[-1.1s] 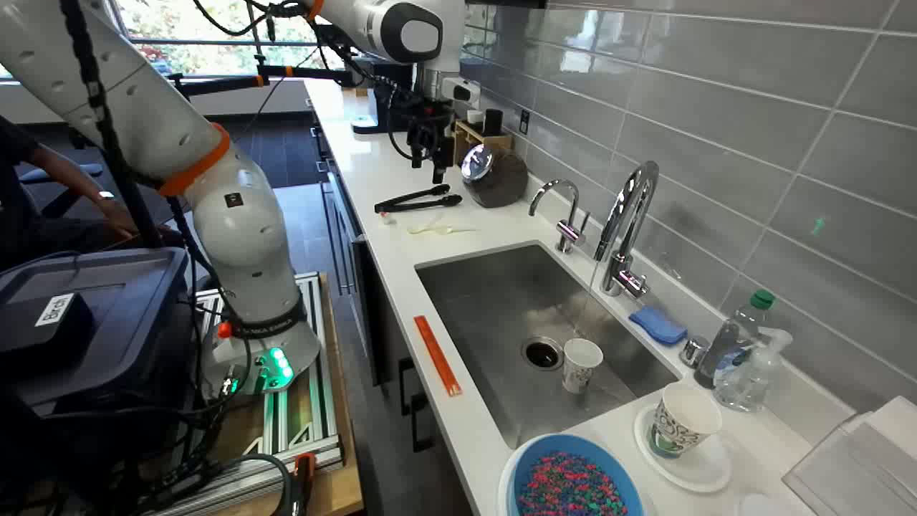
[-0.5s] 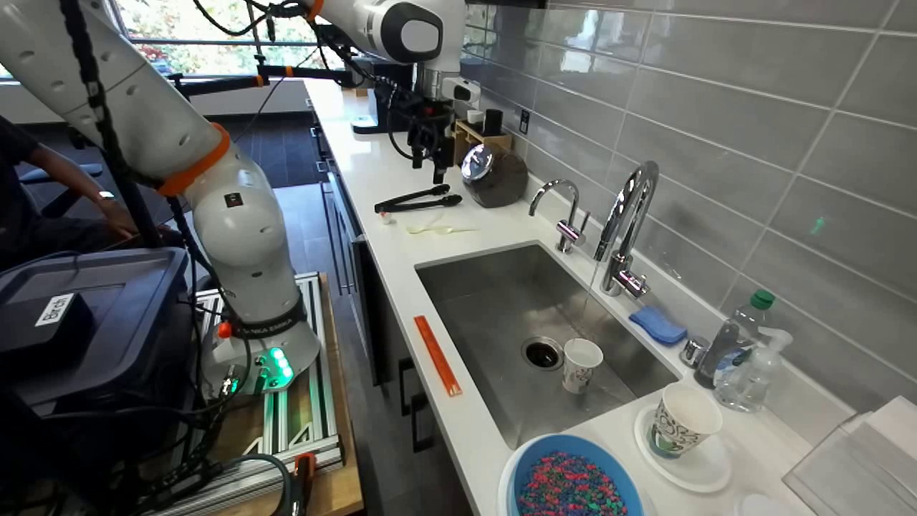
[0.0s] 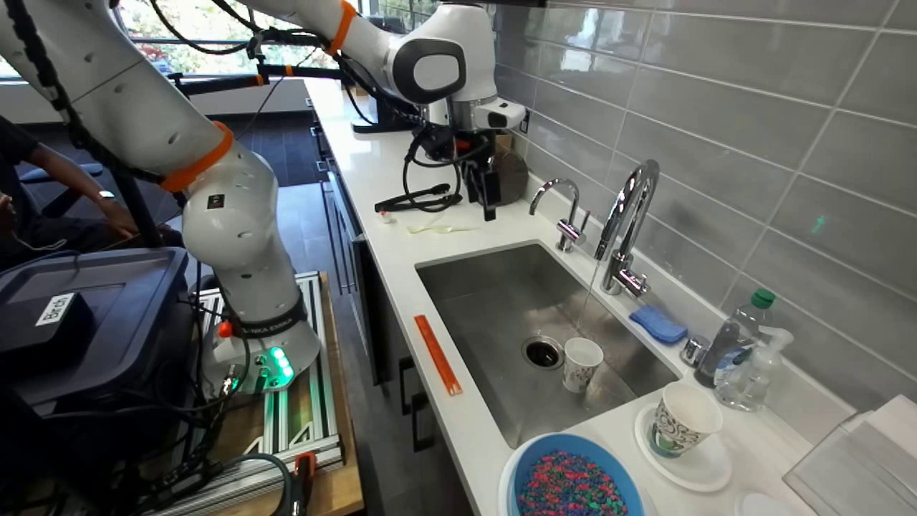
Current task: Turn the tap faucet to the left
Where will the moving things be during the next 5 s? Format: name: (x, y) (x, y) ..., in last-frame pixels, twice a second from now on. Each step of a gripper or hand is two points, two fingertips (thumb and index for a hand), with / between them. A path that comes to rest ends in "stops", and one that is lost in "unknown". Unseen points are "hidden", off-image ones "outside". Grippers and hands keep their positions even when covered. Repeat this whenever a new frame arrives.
tall chrome gooseneck faucet: (626, 224) (626, 224) (626, 224) (626, 224) (623, 222) (613, 217) (610, 216) stops
white VR controller: hidden hidden (32, 199) (42, 194) (45, 188) (30, 180) (29, 172) (27, 164) hidden hidden hidden
human hand on the left: (9, 199)/(13, 209) (23, 198)/(40, 204) (37, 197)/(65, 199) (49, 194)/(77, 196) (52, 189)/(80, 191) (35, 179)/(63, 182) (34, 171)/(61, 173) (32, 162)/(59, 165) outside outside outside
gripper: (490, 220)/(475, 204) (540, 235)/(524, 215) (570, 242)/(551, 221) (600, 239)/(577, 219) (616, 235)/(590, 217) (601, 212)/(576, 195) (599, 195)/(571, 181) (590, 200)/(563, 184) (583, 199)/(555, 183) (581, 203)/(553, 188) (551, 203)/(524, 188)

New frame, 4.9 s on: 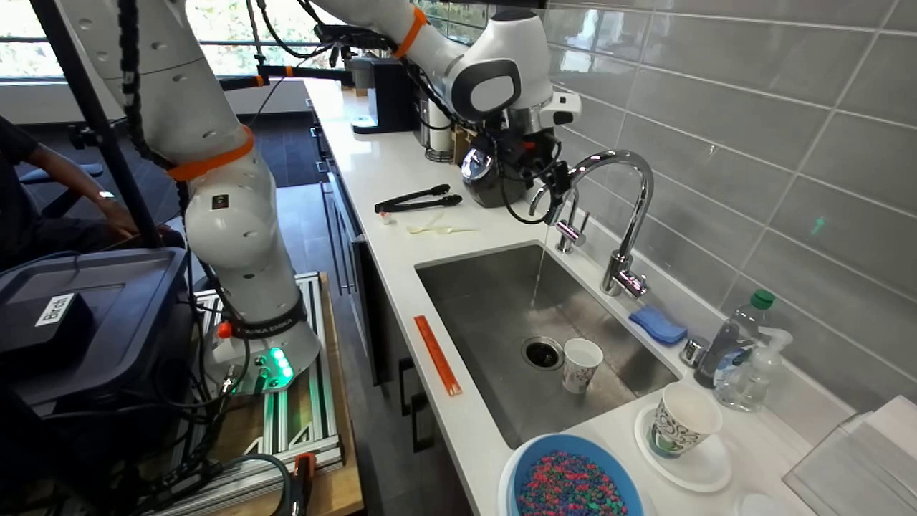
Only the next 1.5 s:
gripper: (558, 204)/(531, 189) (506, 195)/(482, 180) (479, 214)/(461, 198) (479, 212)/(465, 195)

